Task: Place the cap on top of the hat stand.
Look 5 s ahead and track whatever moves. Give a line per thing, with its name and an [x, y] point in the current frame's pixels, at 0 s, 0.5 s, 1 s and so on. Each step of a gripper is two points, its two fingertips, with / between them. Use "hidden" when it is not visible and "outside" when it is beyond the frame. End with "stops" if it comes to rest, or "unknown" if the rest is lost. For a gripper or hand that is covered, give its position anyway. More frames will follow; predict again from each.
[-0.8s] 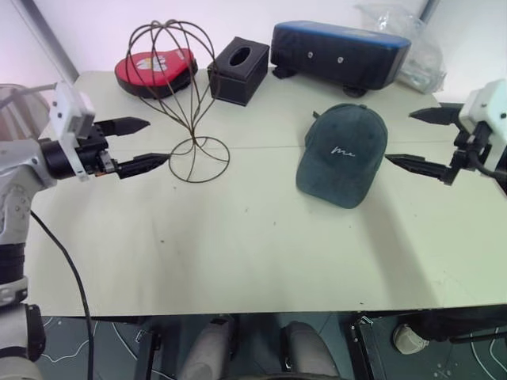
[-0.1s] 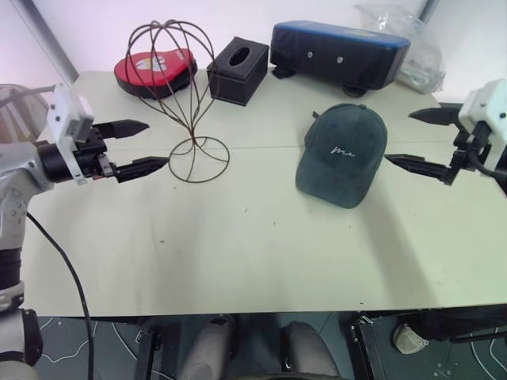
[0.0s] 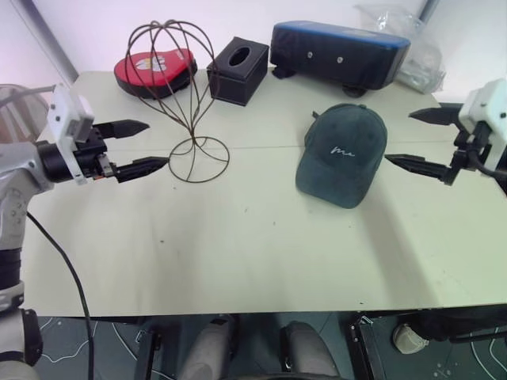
dark green baseball cap: [342, 156] [342, 156] [342, 156] [342, 156] [342, 156] [341, 157] [341, 159] [342, 157] [340, 151] [341, 137] [344, 127]
left gripper: [150, 126]/[170, 159] [151, 125]/[171, 159] [156, 129]/[176, 162] [162, 138]/[183, 169] [163, 142]/[186, 172] [156, 141]/[180, 172] [149, 141]/[176, 173] [147, 141]/[174, 172] [147, 140]/[175, 170] [147, 138]/[175, 169] [151, 139]/[178, 169]
right gripper: [409, 116]/[384, 156] [402, 121]/[380, 163] [390, 135]/[368, 176] [372, 165]/[347, 199] [361, 186]/[333, 214] [361, 186]/[333, 211] [362, 181]/[335, 204] [361, 186]/[345, 202] [357, 195]/[355, 198] [361, 174]/[358, 177] [360, 161]/[356, 163]

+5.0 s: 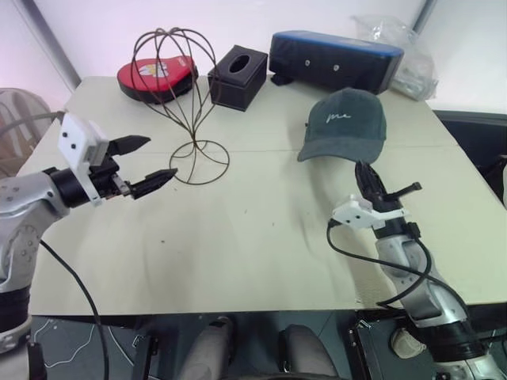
dark green baseball cap: [344, 127] [344, 74] [313, 37] [270, 4] [190, 0] [148, 1] [144, 28] [154, 67] [159, 79] [165, 88] [170, 86]
left gripper: [151, 139]/[178, 169] [151, 138]/[178, 167] [124, 147]/[154, 167] [98, 157]/[133, 168] [92, 164]/[127, 172] [87, 167]/[123, 175] [84, 170]/[122, 178] [85, 173]/[122, 181] [87, 174]/[124, 183] [90, 174]/[126, 182] [92, 173]/[128, 182]
right gripper: [360, 161]/[356, 163] [360, 112]/[356, 115] [320, 50]/[316, 51] [266, 0]/[262, 0] [186, 0]/[181, 0] [148, 7]/[143, 10] [142, 51]/[137, 56] [149, 112]/[146, 116] [161, 138]/[158, 142] [177, 146]/[172, 157] [204, 158]/[198, 178]

